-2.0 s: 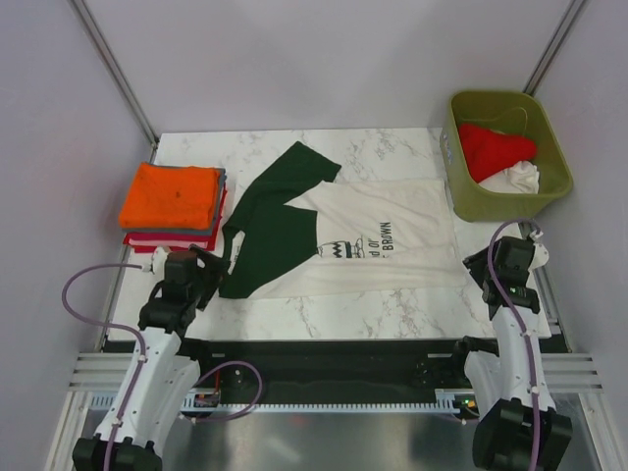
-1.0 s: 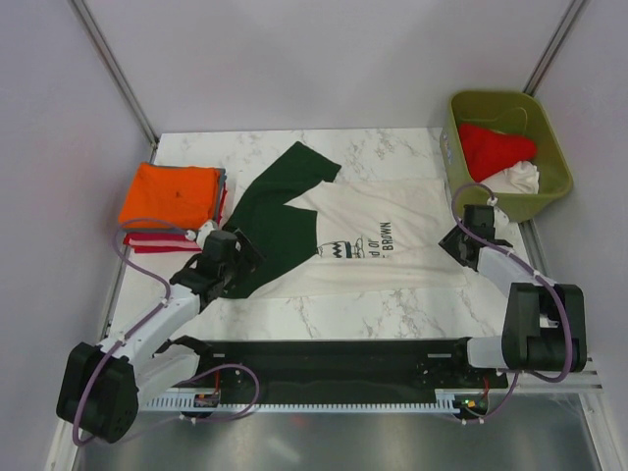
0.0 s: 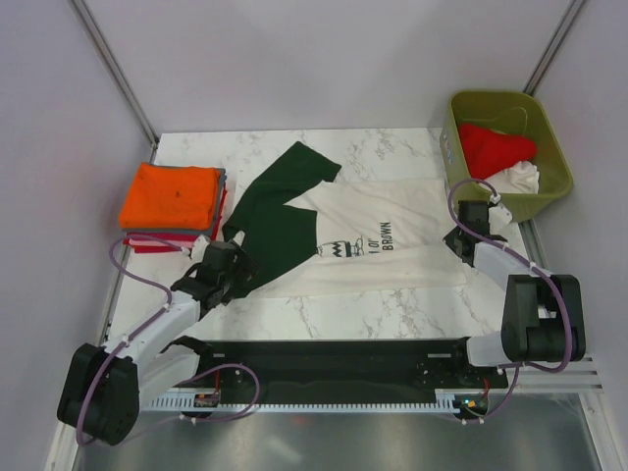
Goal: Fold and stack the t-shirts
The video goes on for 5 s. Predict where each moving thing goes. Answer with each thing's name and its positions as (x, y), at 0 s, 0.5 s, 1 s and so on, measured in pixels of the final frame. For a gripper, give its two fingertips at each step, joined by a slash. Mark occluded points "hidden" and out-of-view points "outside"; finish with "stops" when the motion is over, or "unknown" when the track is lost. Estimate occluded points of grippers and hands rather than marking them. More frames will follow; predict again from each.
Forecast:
robot's left gripper: (237, 287)/(257, 265) (235, 289)/(255, 266) (233, 259)/(258, 243) (255, 194)/(282, 181) (271, 148)/(294, 136) (275, 154)/(294, 144) (276, 157)/(292, 149) (286, 159)/(289, 158) (272, 156)/(272, 156) (265, 154)/(265, 154) (251, 154)/(251, 154)
robot's right gripper: (454, 242)/(454, 242) (454, 232)/(463, 243) (435, 194)/(452, 205) (412, 158)/(437, 163) (417, 165)/(436, 168) (418, 176)/(436, 178) (417, 177)/(435, 180) (418, 179)/(436, 182) (419, 173)/(437, 177) (420, 176)/(437, 179) (411, 165)/(430, 167)

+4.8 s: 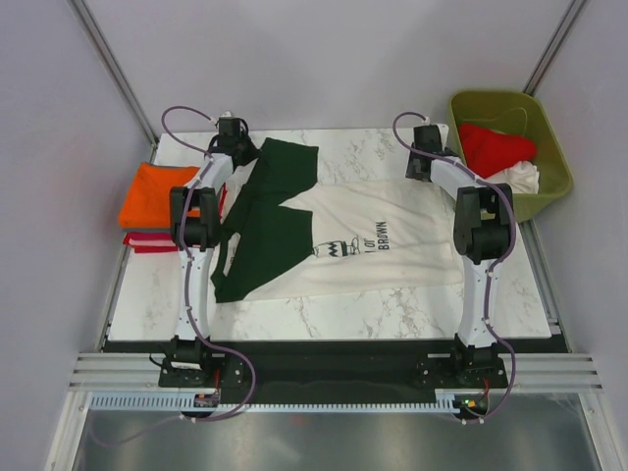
white and green t-shirt: (328, 232) (323, 227) (323, 227) (323, 227) (323, 228) (324, 229) (325, 230) (326, 236) (327, 242) (328, 245) (329, 248)
robot's left gripper: (259, 154)/(259, 154) (247, 152)/(247, 152) (249, 149)/(249, 149) (254, 147)/(254, 147) (260, 140)/(260, 140) (265, 144)/(265, 144) (252, 154)/(252, 154) (236, 173)/(236, 173) (229, 196)/(229, 196) (228, 216)/(228, 216) (241, 239)/(241, 239)
robot's right gripper: (417, 175)/(436, 178) (411, 161)/(429, 164) (411, 165)/(426, 167) (419, 166)/(419, 166) (423, 159)/(423, 159) (427, 173)/(427, 173) (434, 173)/(434, 173) (438, 182)/(438, 182) (445, 194)/(445, 194) (443, 209)/(443, 209) (446, 219)/(446, 219)

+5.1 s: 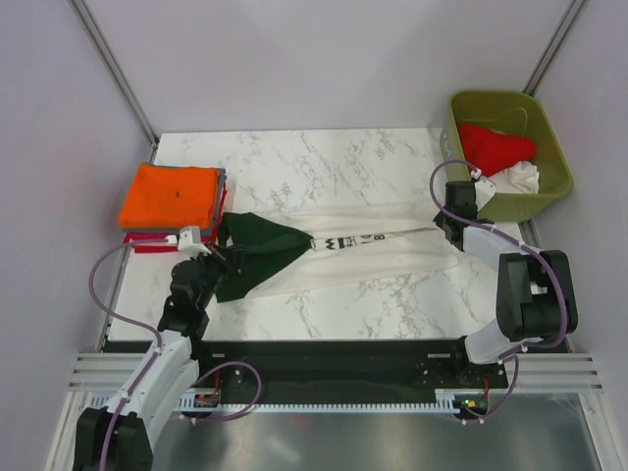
robot's left gripper: (242, 246)/(242, 246) (236, 252)/(236, 252) (228, 249)/(228, 249) (230, 254)/(230, 254) (231, 262)/(231, 262) (234, 270)/(242, 266) (235, 256)/(247, 248) (242, 237)/(252, 229) (249, 236)/(258, 228) stops
robot's right gripper: (446, 219)/(446, 219) (447, 217)/(447, 217) (442, 216)/(447, 219) (438, 212)/(444, 216) (433, 235)/(433, 235) (426, 220)/(433, 224) (321, 223)/(328, 223) (278, 229)/(285, 229) (275, 240)/(277, 240) (285, 247)/(285, 247) (300, 265)/(304, 266)

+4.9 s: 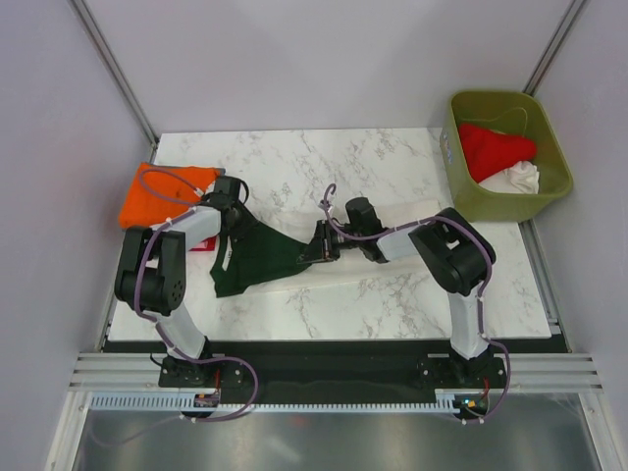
white and green t-shirt: (329, 247) (329, 247) (329, 247) (329, 247) (329, 247) (329, 247) (329, 247) (342, 242) (338, 249) (335, 253) (335, 253)
robot's left gripper: (246, 234)/(255, 227) (248, 235)/(257, 228) (247, 233)/(257, 226) (248, 235)/(258, 229) (253, 244)/(254, 243) (260, 251)/(260, 251) (266, 233)/(266, 233) (287, 200)/(287, 200) (320, 180)/(320, 180) (338, 172)/(338, 172) (309, 171)/(312, 169)
robot's right gripper: (299, 261)/(301, 262) (301, 264)/(304, 265) (308, 271)/(309, 272) (313, 275)/(318, 276) (348, 243)/(348, 243) (396, 250)/(396, 250) (403, 259)/(403, 259) (378, 272)/(378, 272) (308, 306)/(308, 306) (345, 208)/(345, 208) (354, 179)/(363, 183)

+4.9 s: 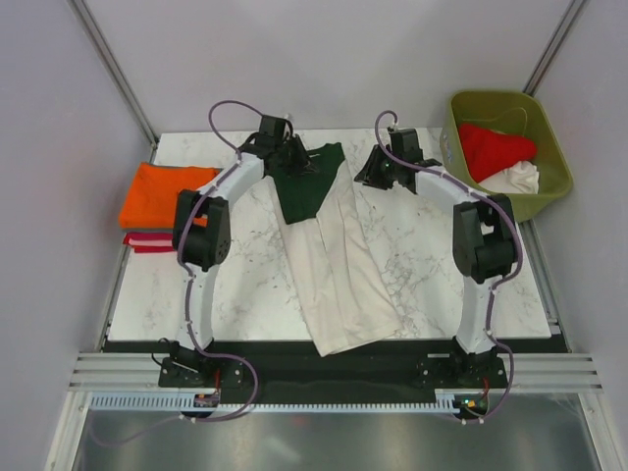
white and green t-shirt: (335, 253) (335, 253) (337, 246) (342, 234) (344, 230) (344, 230) (345, 232) (348, 237) (349, 240) stops
robot's left gripper: (318, 172)/(319, 171) (286, 228)/(295, 224) (281, 240)/(291, 236) (290, 250)/(302, 246) (297, 233)/(309, 229) (325, 184)/(334, 180) (340, 168)/(347, 162) (336, 173)/(343, 166) (332, 170)/(339, 162) stops
robot's right gripper: (356, 180)/(363, 183) (343, 168)/(354, 174) (347, 167)/(347, 167) (375, 147)/(385, 156) (379, 193)/(391, 199) (381, 270)/(393, 272) (386, 301)/(389, 301) (396, 317)/(396, 317) (393, 304)/(400, 305) (385, 276)/(391, 276) (394, 292)/(396, 292)

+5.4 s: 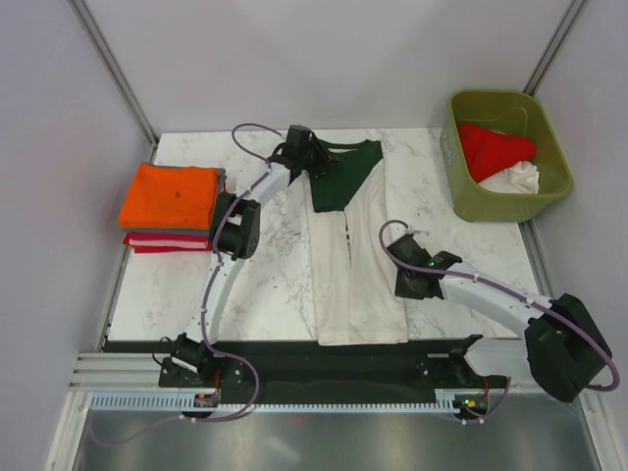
white and green t-shirt: (353, 245) (353, 245) (356, 244) (361, 241) (362, 240) (362, 240) (362, 240) (361, 238) (346, 227) stops
robot's left gripper: (333, 169)/(340, 161) (333, 169)/(340, 161) (333, 169)/(339, 162) (333, 167)/(339, 160) (331, 156)/(338, 149) (313, 150)/(313, 150) (313, 172)/(313, 172) (314, 173)/(314, 173) (304, 160)/(304, 160) (289, 200)/(303, 192) (290, 289)/(306, 285)
robot's right gripper: (400, 292)/(406, 293) (387, 228)/(391, 229) (379, 207)/(379, 207) (399, 208)/(399, 208) (388, 209)/(393, 211) (377, 184)/(377, 184) (373, 174)/(373, 174) (370, 177)/(370, 177) (359, 173)/(364, 174) (366, 210)/(379, 212) (389, 291)/(403, 292)

